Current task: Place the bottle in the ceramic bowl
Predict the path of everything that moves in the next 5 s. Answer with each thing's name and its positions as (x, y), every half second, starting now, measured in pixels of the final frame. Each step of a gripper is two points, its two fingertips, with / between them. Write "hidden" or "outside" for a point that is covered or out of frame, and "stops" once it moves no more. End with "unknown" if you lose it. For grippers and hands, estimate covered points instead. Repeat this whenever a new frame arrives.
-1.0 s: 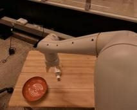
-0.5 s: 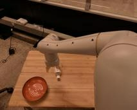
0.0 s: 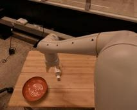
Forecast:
small clear bottle with white cap: (58, 69) (58, 69) (58, 69) (58, 69) (58, 69) (58, 69) (58, 69) (57, 70) (57, 70) (53, 71) (46, 76)
robot's right gripper: (48, 72)/(62, 71) (48, 72)/(62, 71) (48, 72)/(62, 71) (50, 71)/(63, 69) (53, 65)/(65, 63) (53, 66)/(64, 64) (53, 68)/(64, 66) (52, 70)/(62, 68) (55, 70)/(60, 69) (53, 69)/(54, 69) (46, 75)/(47, 74)

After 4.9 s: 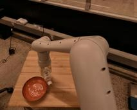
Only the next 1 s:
small clear bottle with white cap: (47, 75) (41, 79) (38, 81)
robot's right gripper: (47, 74)/(48, 73) (39, 80)/(41, 79) (33, 85)/(41, 78)

